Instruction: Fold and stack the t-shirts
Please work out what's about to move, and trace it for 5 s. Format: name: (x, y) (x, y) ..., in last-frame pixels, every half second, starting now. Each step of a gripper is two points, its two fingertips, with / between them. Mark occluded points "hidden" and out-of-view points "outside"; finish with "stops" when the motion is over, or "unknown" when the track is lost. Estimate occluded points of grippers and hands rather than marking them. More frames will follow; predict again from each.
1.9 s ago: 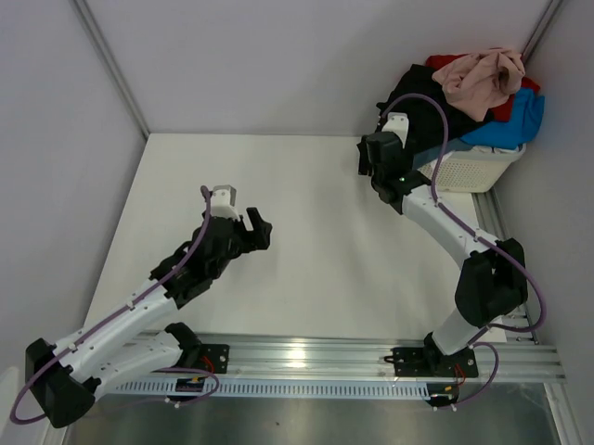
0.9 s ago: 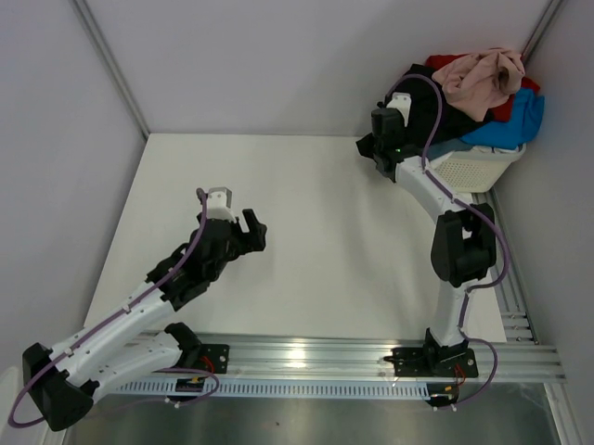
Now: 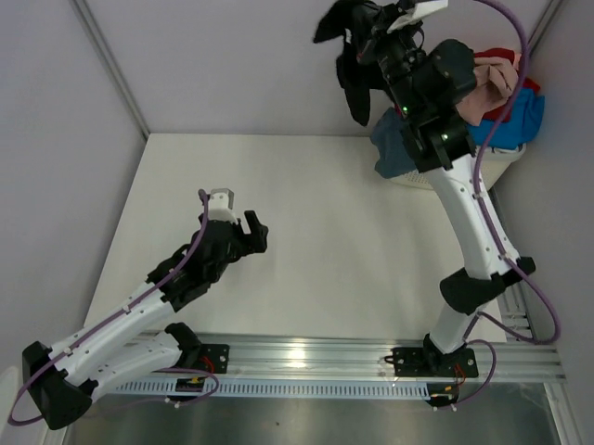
black t-shirt: (362, 57) (271, 204) (299, 243) (328, 256) (335, 254) stops
robot's left gripper: (237, 229)/(266, 228) (234, 229)/(263, 226) (231, 233)/(260, 229) (235, 236)/(263, 232) (239, 249)/(266, 242) (233, 245)/(255, 230) (264, 251)/(281, 234) (247, 238)/(262, 221) (246, 224)/(254, 216) (247, 239)/(260, 232) (258, 225)/(258, 225)
robot's right gripper: (356, 2)/(356, 2) (299, 110)/(299, 110) (364, 185)/(364, 185) (413, 192)/(422, 195) (384, 188)/(400, 191) (337, 210)/(352, 209) (313, 240)/(326, 236) (320, 247)/(333, 243) (322, 246)/(335, 242) (321, 236)/(334, 232) (323, 234)/(337, 230)

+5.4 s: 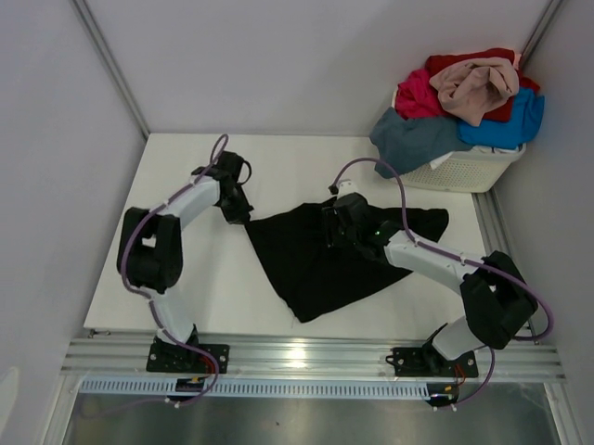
black t-shirt: (334, 251) (294, 244) (288, 245) (287, 246) (287, 246) (287, 246) (288, 234) (291, 212) (261, 219) (206, 269) (206, 269)
robot's left gripper: (248, 224)/(248, 224) (219, 212)/(219, 212) (218, 220)/(218, 220) (218, 222)/(218, 222) (218, 222)/(218, 222) (218, 221)/(218, 221) (202, 212)/(202, 212) (180, 183)/(180, 183) (144, 173)/(144, 173) (173, 196)/(173, 196) (185, 201)/(185, 201)
robot's right gripper: (326, 234)/(339, 231) (315, 250)/(329, 246) (282, 228)/(295, 224) (274, 246)/(285, 241) (277, 249)/(281, 247) (278, 245)/(278, 245) (318, 185)/(318, 185) (388, 120)/(388, 120) (464, 57)/(464, 57) (387, 126)/(396, 126) (287, 234)/(298, 231)

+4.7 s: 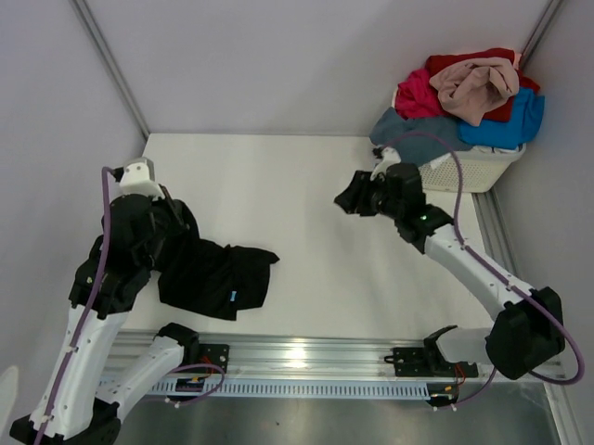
black t-shirt: (206, 269) (206, 269) (206, 269) (206, 270) (206, 271) (206, 271) (206, 271) (206, 271) (206, 271) (211, 265) (233, 242)
robot's left gripper: (179, 202)/(179, 202) (186, 200)/(186, 200) (178, 206)/(178, 206) (172, 212)/(172, 212) (171, 215)/(171, 215) (172, 216)/(172, 216) (172, 214)/(172, 214) (174, 214)/(174, 214) (175, 214)/(175, 214) (176, 215)/(176, 215) (175, 210)/(175, 210)
robot's right gripper: (336, 199)/(348, 199) (268, 258)/(278, 256) (229, 249)/(239, 245) (222, 257)/(232, 253) (215, 252)/(226, 249) (223, 255)/(236, 250) (220, 244)/(232, 240) (218, 245)/(230, 241) (220, 247)/(230, 243) (227, 251)/(227, 251) (258, 194)/(258, 194)

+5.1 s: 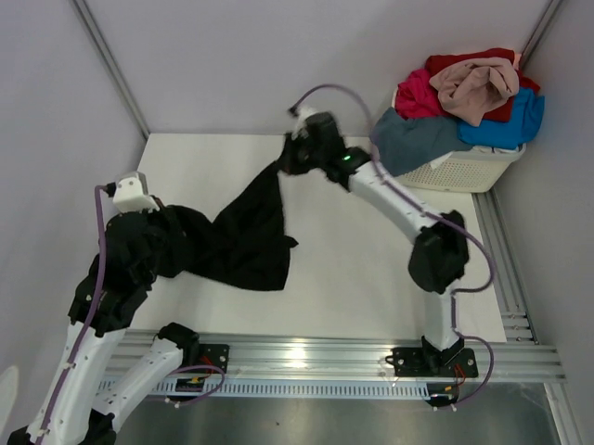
black t-shirt: (236, 239) (307, 171) (304, 186) (331, 226) (391, 269) (396, 281) (383, 278) stops
robot's left gripper: (173, 207)/(173, 207) (168, 195)/(168, 195) (157, 195)/(157, 195) (108, 213)/(108, 213) (135, 195)/(135, 195) (239, 215)/(239, 215) (309, 275)/(319, 276) (339, 306)/(350, 309) (352, 328)/(364, 335) (358, 316)/(367, 321) (363, 310)/(363, 310)
robot's right gripper: (277, 167)/(277, 167) (401, 65)/(401, 65) (423, 87)/(423, 87) (509, 160)/(509, 160) (443, 141)/(443, 141) (400, 165)/(400, 165) (405, 167)/(405, 167) (394, 177)/(394, 177) (395, 183)/(395, 183) stops

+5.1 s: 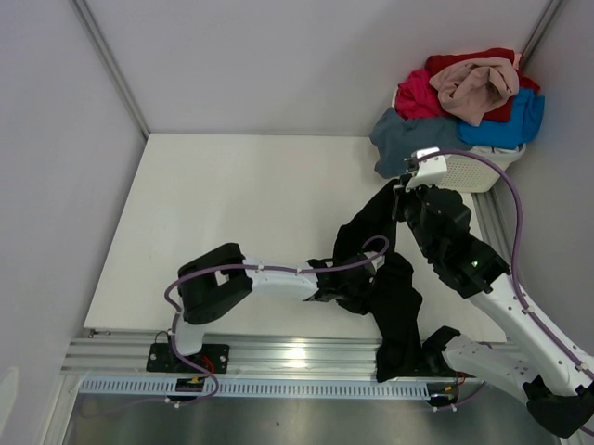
black t-shirt: (381, 280) (357, 271) (316, 242) (296, 223) (302, 224) (304, 231) (306, 176) (310, 224) (310, 272) (295, 183) (272, 129)
robot's left gripper: (363, 310)/(363, 310) (287, 244)/(287, 244) (197, 210)/(197, 210) (129, 200)/(129, 200) (142, 191)/(142, 191) (215, 194)/(215, 194) (184, 149)/(184, 149) (187, 234)/(187, 234) (185, 237)/(185, 237) (211, 116)/(211, 116) (188, 119)/(188, 119)
robot's right gripper: (395, 184)/(395, 184) (422, 172)/(422, 172) (439, 163)/(439, 163) (472, 147)/(472, 147) (441, 140)/(441, 140) (390, 157)/(390, 157) (410, 113)/(410, 113) (411, 203)/(411, 203) (400, 181)/(400, 181) (367, 80)/(367, 80) (380, 91)/(380, 91)

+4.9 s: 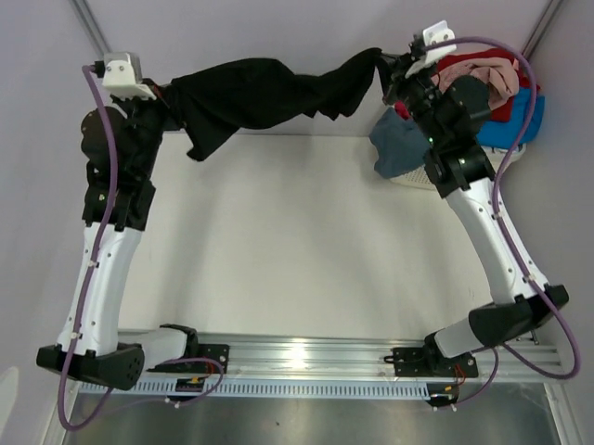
black t-shirt: (265, 95) (291, 212) (310, 285) (306, 290) (304, 292) (304, 292) (304, 291) (300, 286) (281, 269) (272, 262) (272, 262)
robot's left gripper: (178, 85)/(178, 85) (203, 243)/(203, 243) (207, 291)/(217, 287) (204, 259)/(231, 248) (207, 249)/(227, 234) (210, 249)/(226, 236) (216, 247)/(222, 242) (216, 238)/(216, 238) (190, 199)/(190, 199) (187, 213)/(187, 213) (186, 212)/(186, 212)
robot's right gripper: (377, 55)/(377, 55) (378, 247)/(378, 247) (370, 252)/(401, 250) (361, 236)/(389, 234) (379, 208)/(401, 214) (360, 215)/(379, 222) (360, 221)/(367, 224) (358, 223)/(361, 224) (355, 218)/(360, 219) (339, 195)/(356, 199) (332, 184)/(342, 186)

